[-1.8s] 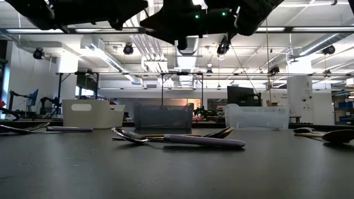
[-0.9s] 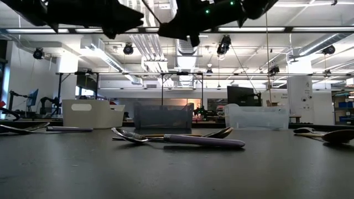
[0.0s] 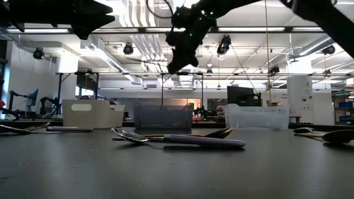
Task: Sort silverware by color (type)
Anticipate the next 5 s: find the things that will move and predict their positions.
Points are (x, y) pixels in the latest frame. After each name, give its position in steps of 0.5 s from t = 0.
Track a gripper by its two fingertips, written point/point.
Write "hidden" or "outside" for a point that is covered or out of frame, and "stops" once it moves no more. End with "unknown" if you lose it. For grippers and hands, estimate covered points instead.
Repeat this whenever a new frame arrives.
gold spoon with slim handle: (159, 64) (163, 76) (163, 80) (165, 87) (164, 88) (162, 88) (162, 87) (163, 86) (157, 72) (147, 48) (137, 24)
left gripper: (115, 19)/(113, 9) (112, 19)/(110, 9) (112, 19)/(110, 10) (114, 23)/(112, 15) (124, 44)/(124, 40) (141, 64)/(143, 62) (154, 85)/(157, 83) (157, 93)/(160, 91) (151, 79)/(153, 78) (142, 58)/(144, 56) (133, 36)/(134, 34)
right gripper: (169, 71)/(171, 72) (181, 82)/(184, 83) (183, 86)/(186, 87) (184, 92)/(186, 93) (183, 92)/(186, 93) (184, 90)/(186, 90) (186, 87)/(189, 88) (187, 86)/(190, 87) (181, 70)/(184, 72) (172, 43)/(174, 47) (163, 15)/(165, 22)

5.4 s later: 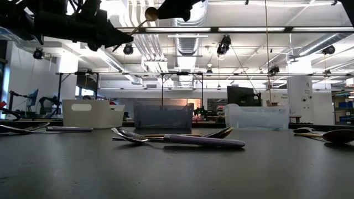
gold spoon with slim handle: (136, 29) (137, 28) (138, 27) (146, 38) (158, 56) (157, 66) (158, 87) (160, 98) (161, 102) (159, 105) (157, 108)
left gripper: (133, 40)/(134, 38) (134, 39)/(135, 37) (136, 38)/(137, 35) (131, 34)/(132, 31) (123, 28)/(124, 25) (119, 25)/(120, 22) (119, 27)/(120, 24) (119, 28)/(120, 25) (121, 29)/(121, 27) stops
right gripper: (155, 13)/(157, 18) (151, 11)/(152, 15) (150, 13)/(151, 15) (157, 25)/(159, 27) (169, 42)/(171, 45) (168, 53)/(170, 56) (167, 74)/(169, 76) (170, 85)/(172, 86) (170, 88)/(173, 90) (169, 93)/(172, 95) (168, 98)/(171, 100)

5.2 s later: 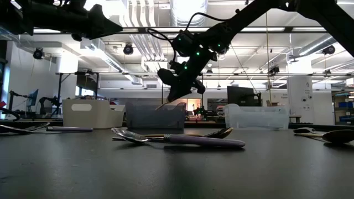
gold spoon with slim handle: (157, 109) (156, 114) (155, 120) stops
left gripper: (122, 30)/(123, 28) (120, 42)/(121, 32) (118, 54)/(119, 36) (104, 71)/(107, 55) (87, 87)/(93, 78) (70, 104)/(79, 102) (71, 108)/(76, 107) (69, 118)/(76, 119) (65, 134)/(68, 132) stops
right gripper: (168, 99)/(170, 102) (167, 83)/(172, 86) (167, 66)/(173, 70) (176, 51)/(181, 55) (187, 35)/(190, 40) (198, 19)/(200, 24) (201, 21)/(203, 26) stops

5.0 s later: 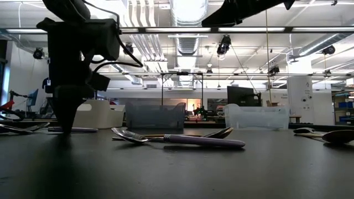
silver spoon with purple handle: (49, 130) (64, 110) (79, 90) (95, 70) (102, 72) (124, 51) (141, 36) (159, 31) (179, 27) (222, 102) (240, 130)
left gripper: (66, 134)/(68, 132) (79, 112)/(81, 110) (92, 90)/(95, 88) (105, 67)/(108, 65) (111, 70)/(113, 68) (130, 48)/(133, 44) (145, 31)/(147, 27) (162, 26)/(163, 21) (181, 30)/(178, 23) (183, 31)/(180, 26) (167, 45)/(167, 41)
right gripper: (201, 21)/(203, 26) (201, 21)/(203, 26) (201, 21)/(203, 26) (201, 21)/(203, 26) (201, 21)/(203, 26) (194, 19)/(195, 23) (181, 9)/(182, 13) (175, 3)/(175, 7) (173, 15)/(173, 19) (171, 21)/(172, 24) (179, 29)/(181, 33)

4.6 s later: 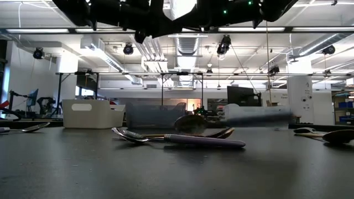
silver spoon with purple handle: (232, 121) (242, 132) (249, 140) (249, 140) (249, 140) (249, 140) (249, 140) (249, 140) (249, 140) (249, 140) (247, 138)
left gripper: (183, 32)/(180, 27) (163, 48)/(164, 45) (148, 61)/(151, 59) (147, 59)/(150, 56) (147, 56)/(150, 53) (143, 34)/(145, 31) (118, 7)/(115, 4) (107, 7)/(106, 3) (107, 10)/(105, 5) (108, 12)/(107, 8) (108, 13)/(107, 8)
right gripper: (171, 22)/(172, 25) (181, 31)/(183, 36) (191, 40)/(194, 46) (200, 51)/(204, 55) (209, 61)/(213, 64) (232, 79)/(237, 80) (246, 91)/(251, 90) (251, 105)/(256, 105) (252, 122)/(258, 123) (252, 143)/(258, 150) (252, 142)/(256, 146)

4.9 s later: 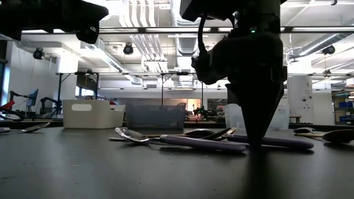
silver spoon with purple handle: (248, 140) (241, 131) (190, 68) (153, 25) (133, 5) (129, 1) (131, 1) (133, 2) (121, 33) (105, 72) (101, 88)
left gripper: (108, 13)/(107, 8) (108, 13)/(107, 8) (109, 4)/(107, 3) (114, 0)/(110, 0) (121, 0)/(116, 0) (131, 0)/(126, 0) (135, 0)/(131, 0) (135, 0)/(133, 0) (122, 34)/(122, 33) (106, 77)/(109, 75) (103, 93)/(108, 91)
right gripper: (253, 144)/(257, 148) (247, 134)/(251, 136) (202, 73)/(205, 78) (164, 29)/(165, 33) (136, 5)/(136, 6) (130, 0)/(130, 0) (131, 0)/(131, 0) (136, 0)/(137, 11) (148, 22)/(150, 32) (162, 50)/(166, 56) (167, 58)/(173, 63)

